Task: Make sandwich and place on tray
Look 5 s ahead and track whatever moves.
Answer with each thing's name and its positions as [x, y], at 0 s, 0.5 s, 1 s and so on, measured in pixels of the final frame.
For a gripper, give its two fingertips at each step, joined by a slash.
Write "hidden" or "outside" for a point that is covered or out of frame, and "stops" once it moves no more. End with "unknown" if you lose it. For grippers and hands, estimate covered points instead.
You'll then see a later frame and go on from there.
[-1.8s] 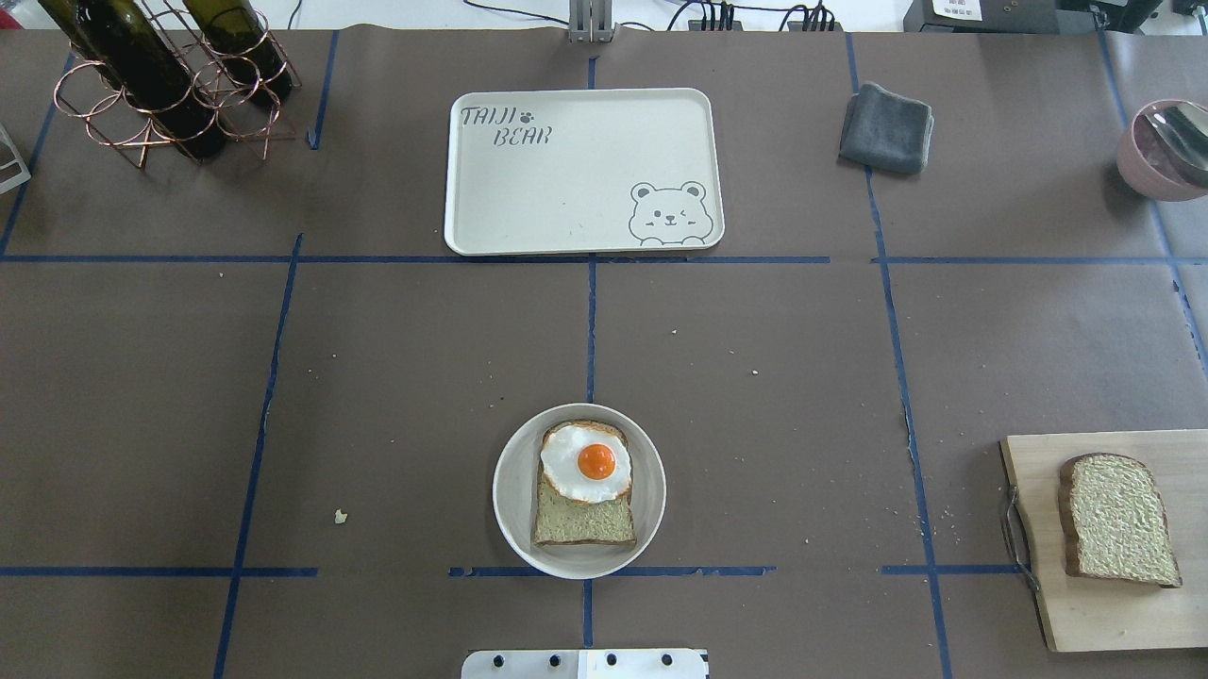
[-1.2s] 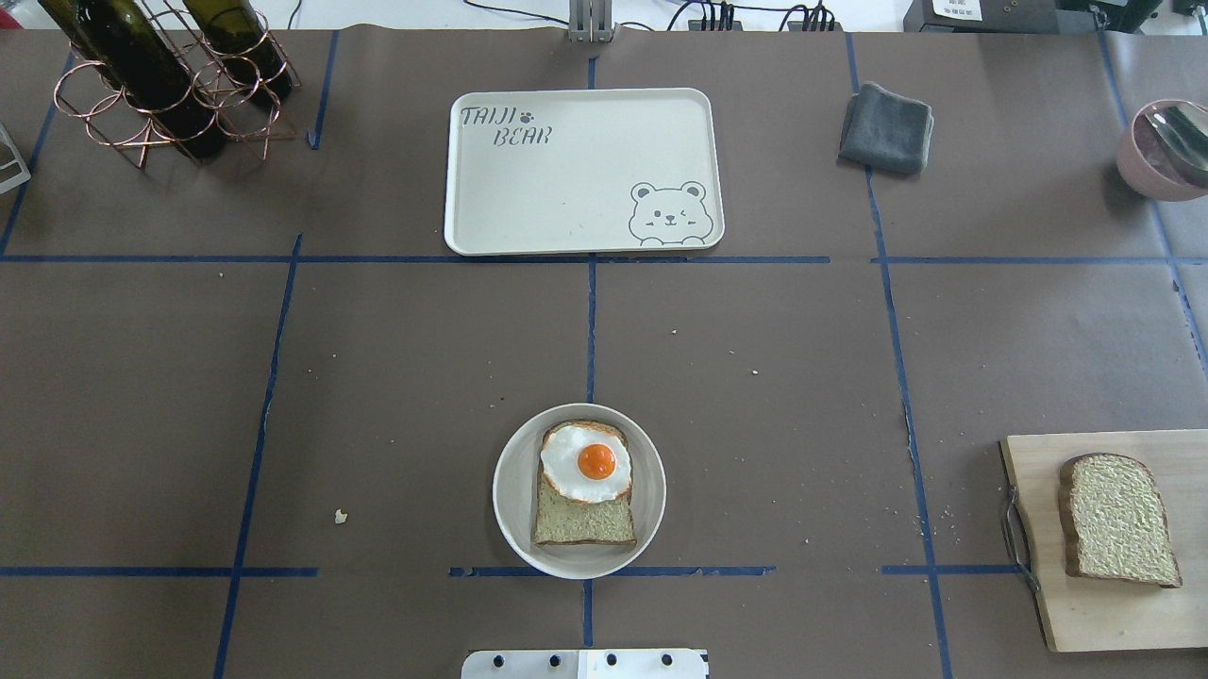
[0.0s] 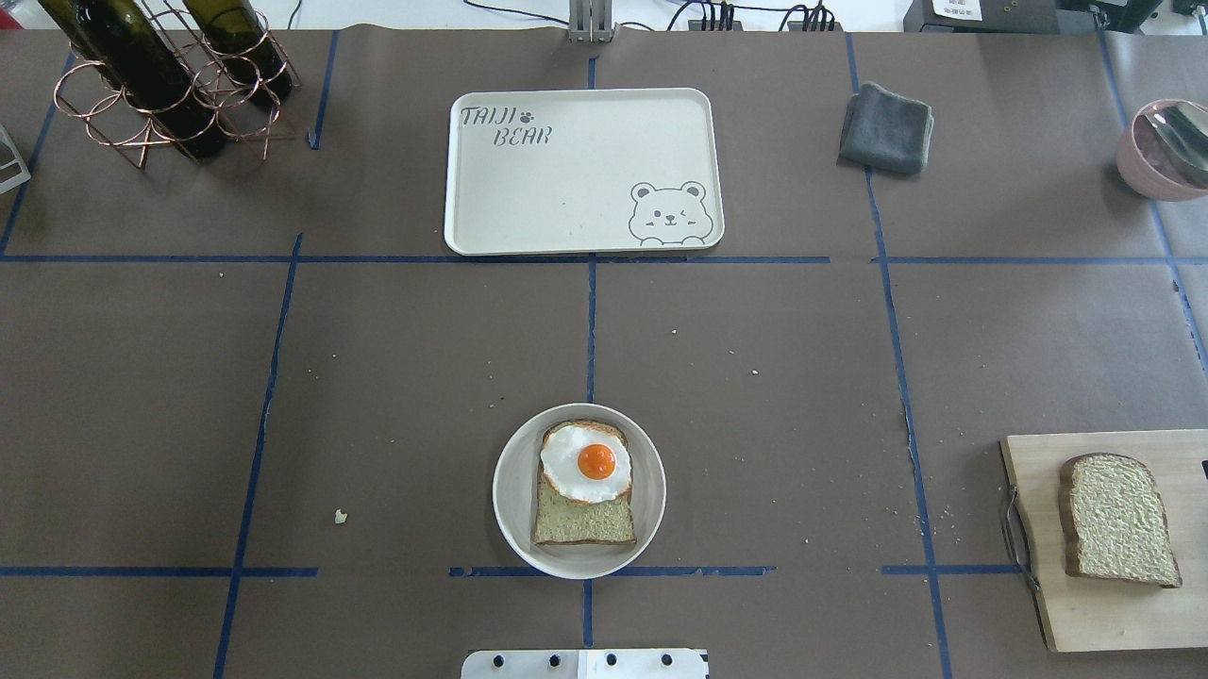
bread slice: [1117, 521] [1117, 521] [1117, 521] [1117, 521] [1115, 522] [1109, 525] [1085, 515] [989, 476] [797, 419] [694, 424] [632, 456]
robot's right gripper: [1203, 470]/outside [1176, 494]/outside [1133, 493]/[1171, 487] [1126, 499]/[1160, 493] [1125, 502]/[1150, 498] [1134, 503]/[1138, 502] [1126, 501]/[1130, 500] [1039, 439]/[1040, 439] [837, 375]/[839, 376] [678, 405]/[681, 406] [622, 453]/[624, 453]

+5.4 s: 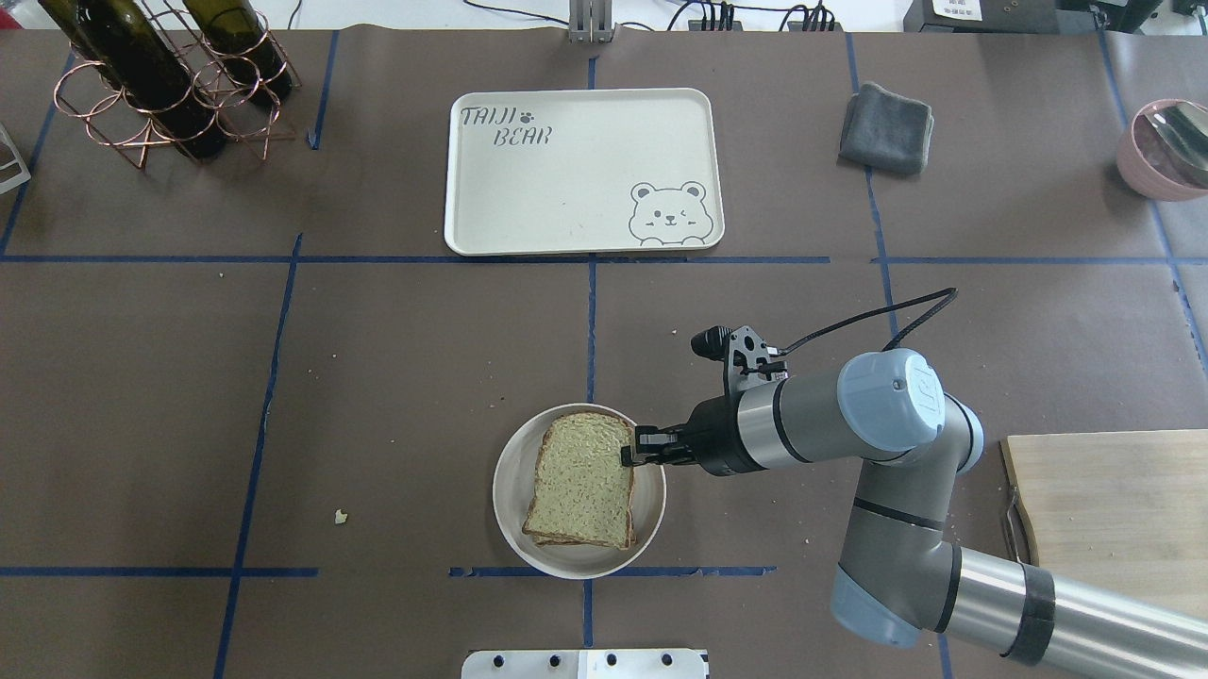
bread slice: [581, 481] [581, 482] [581, 482] [581, 483] [581, 483] [581, 483] [581, 483] [581, 483] [581, 483] [585, 477] [592, 430]
round white plate: [579, 490] [579, 490] [579, 490] [579, 490] [579, 490] [579, 490] [579, 490] [579, 490] [579, 490] [583, 485] [584, 441]
bread slice: [585, 487] [585, 487] [585, 487] [585, 487] [585, 487] [585, 487] [585, 487] [585, 487] [585, 487] [589, 481] [592, 438]
robot's left gripper: outside outside outside outside [11, 205]/[57, 237] [228, 284]/[289, 302] [385, 405]/[454, 403] [458, 471]/[516, 460] [484, 486]/[521, 479] [504, 484]/[509, 483] [509, 454]/[513, 453]
robot's right gripper: [620, 459]/[624, 459] [626, 424]/[667, 431] [719, 320]/[780, 333] [905, 246]/[968, 237] [1178, 255]/outside outside stops

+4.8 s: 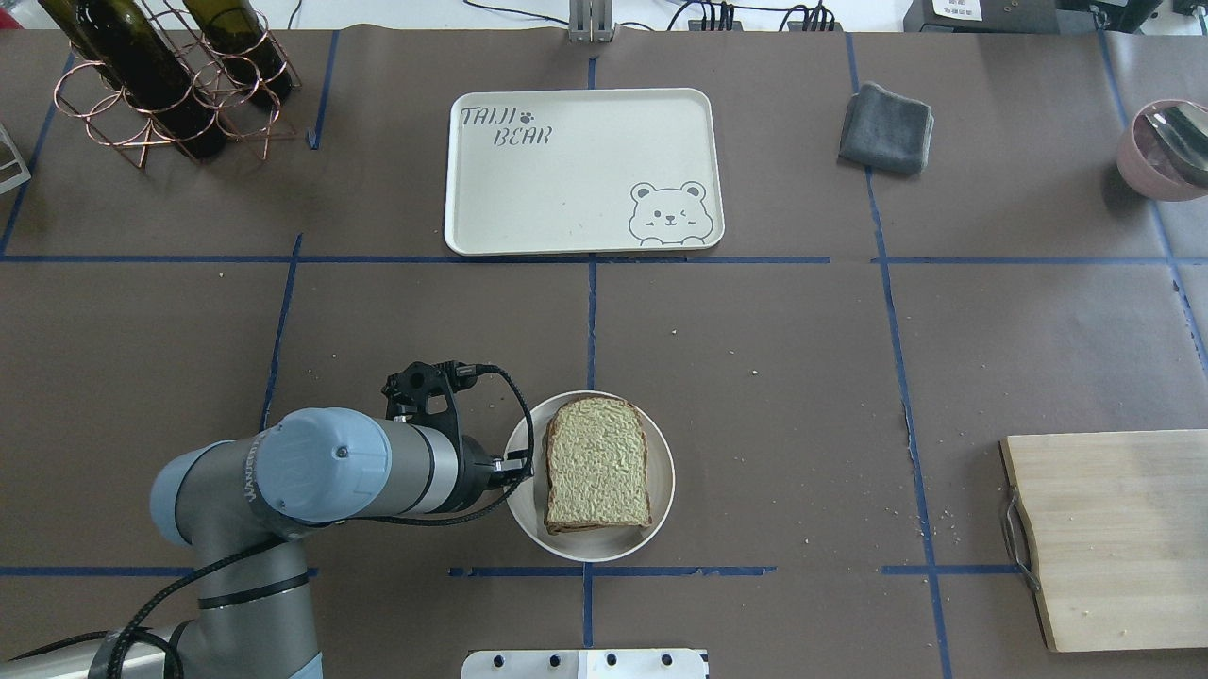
bread slice: [597, 464] [581, 353] [571, 219] [592, 136] stops
round white plate: [589, 475] [574, 365] [564, 232] [582, 147] stops
bread slice: [597, 471] [581, 363] [571, 231] [590, 147] stops
robot's left gripper: [509, 474]/[514, 473] [492, 376]/[496, 374] [483, 243]/[486, 241] [511, 165]/[514, 163] [522, 159]/[525, 158] [513, 162]/[528, 155] [464, 140]/[522, 119] [299, 177]/[368, 178] [11, 213]/[83, 240] outside outside

